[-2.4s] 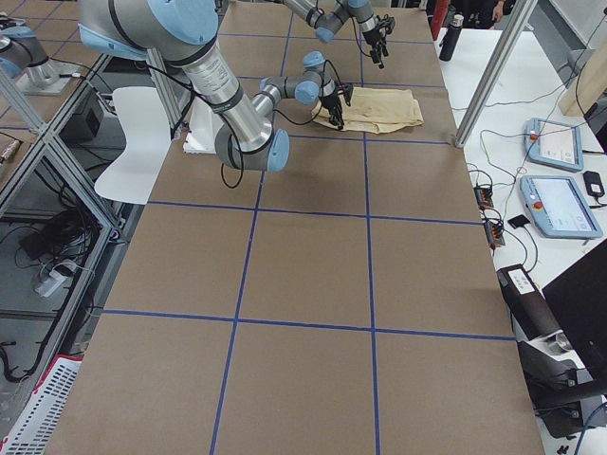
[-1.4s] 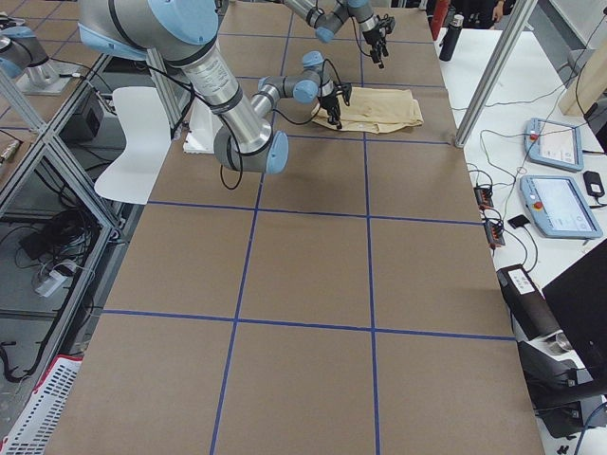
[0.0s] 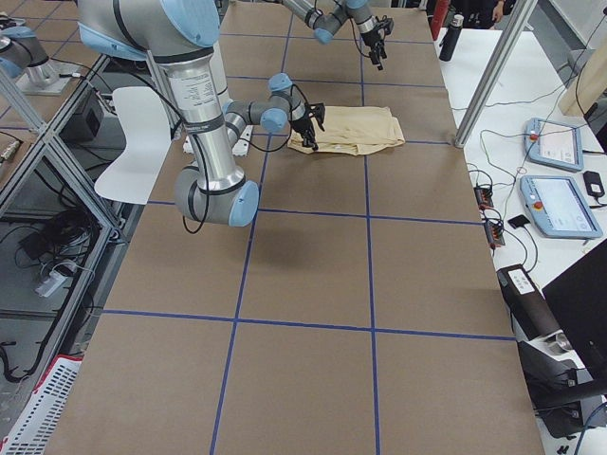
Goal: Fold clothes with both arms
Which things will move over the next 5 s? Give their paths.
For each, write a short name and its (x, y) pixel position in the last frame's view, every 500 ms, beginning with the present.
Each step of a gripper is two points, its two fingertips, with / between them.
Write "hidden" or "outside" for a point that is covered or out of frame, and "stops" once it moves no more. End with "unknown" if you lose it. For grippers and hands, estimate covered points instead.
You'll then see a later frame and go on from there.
robot's right gripper: (316, 150)/(316, 150) (323, 140)/(322, 147) (339, 121)/(337, 133) (338, 124)/(337, 134) (336, 129)/(337, 137) (335, 132)/(337, 139) (335, 135)/(338, 141) (336, 142)/(338, 145) (336, 151)/(338, 154) (338, 157)/(340, 160) (335, 131)/(339, 141)

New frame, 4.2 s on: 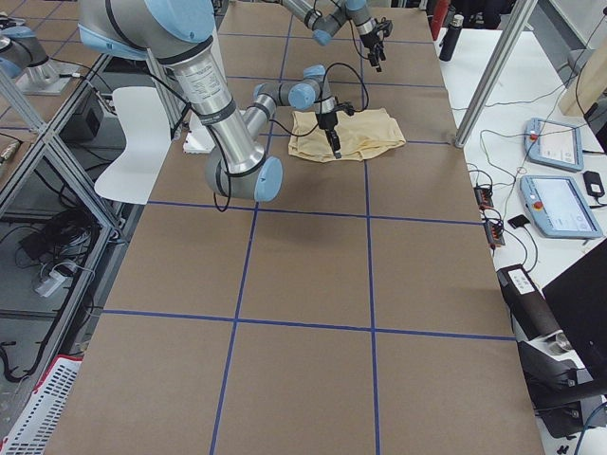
robot's left gripper: (383, 61)/(379, 72) (383, 61)/(379, 72) (371, 65)/(368, 74) (337, 76)/(337, 84) (304, 98)/(305, 105) (298, 108)/(299, 114) (298, 111)/(299, 116) stops
robot's right gripper: (336, 155)/(338, 158) (339, 148)/(342, 153) (329, 123)/(333, 136) (321, 128)/(323, 145) (321, 139)/(322, 156) (321, 139)/(322, 157) (320, 139)/(321, 157) (319, 140)/(320, 157) (317, 140)/(317, 157) (311, 145)/(307, 160) (311, 149)/(307, 161)

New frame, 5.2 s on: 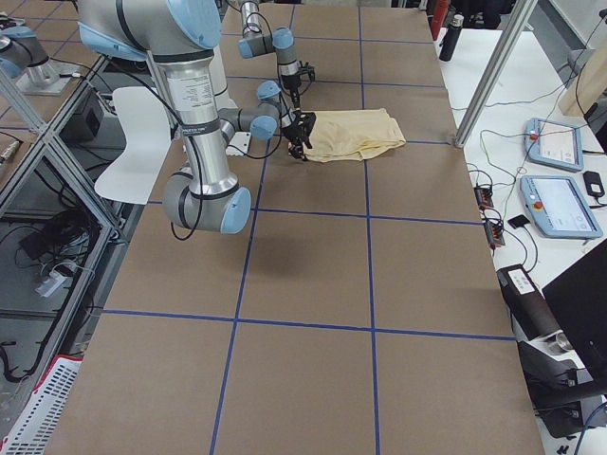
pale yellow shirt: (345, 135) (345, 135) (345, 134) (345, 133) (338, 133) (322, 133) (307, 134) (313, 135) (318, 136) stops
robot's left gripper: (299, 115)/(299, 115) (299, 115)/(299, 115) (299, 115)/(299, 115) (299, 115)/(299, 115) (295, 108)/(295, 108) (270, 85)/(270, 85) (278, 90)/(278, 90) (307, 92)/(307, 92) (324, 101)/(324, 101) (335, 104)/(335, 105) (348, 89)/(346, 97)
robot's right gripper: (310, 149)/(306, 161) (308, 153)/(305, 161) (305, 154)/(304, 155) (304, 152)/(303, 152) (299, 142)/(299, 143) (267, 119)/(267, 119) (288, 123)/(288, 124) (318, 132)/(318, 132) (328, 136)/(328, 136) (337, 136)/(337, 137) (341, 124)/(339, 135)

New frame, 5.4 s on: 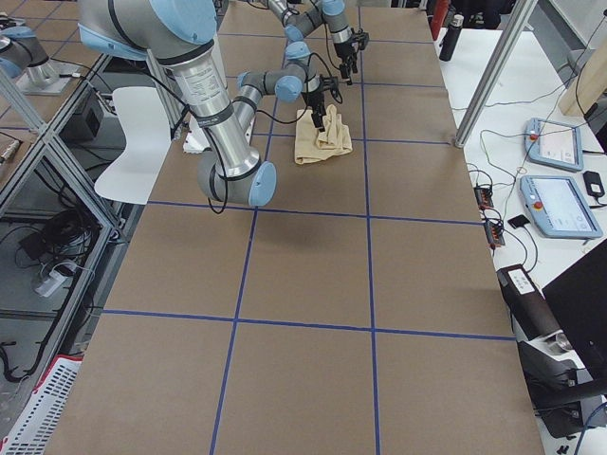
robot's left gripper: (355, 75)/(350, 86) (356, 74)/(350, 85) (356, 74)/(350, 85) (356, 74)/(350, 85) (355, 74)/(350, 85) (355, 73)/(350, 83) (344, 51)/(338, 62) (346, 20)/(338, 32) (346, 8)/(340, 20) outside outside
robot's right gripper: (325, 116)/(324, 131) (317, 122)/(317, 135) (318, 127)/(318, 138) (329, 133)/(330, 143) (363, 135)/(366, 144) (370, 119)/(373, 131) (367, 118)/(371, 133) (367, 166)/(377, 185) (341, 239)/(351, 265) (309, 279)/(313, 310) (313, 283)/(318, 314)

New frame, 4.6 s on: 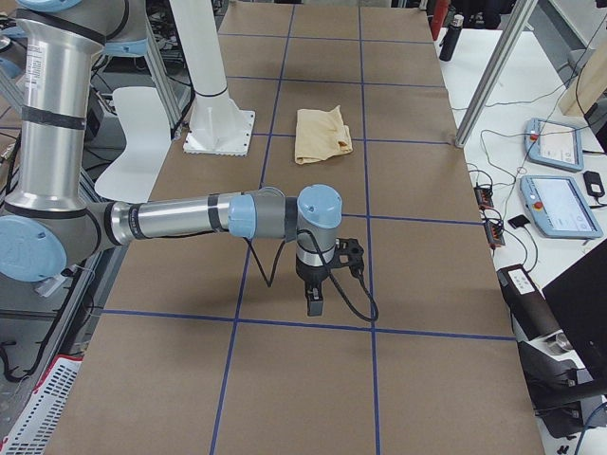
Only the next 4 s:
robot's right gripper: (308, 281)/(312, 313) (315, 282)/(319, 313) (314, 281)/(318, 312) (300, 290)/(302, 321) (299, 289)/(302, 320) (300, 284)/(302, 315) stops

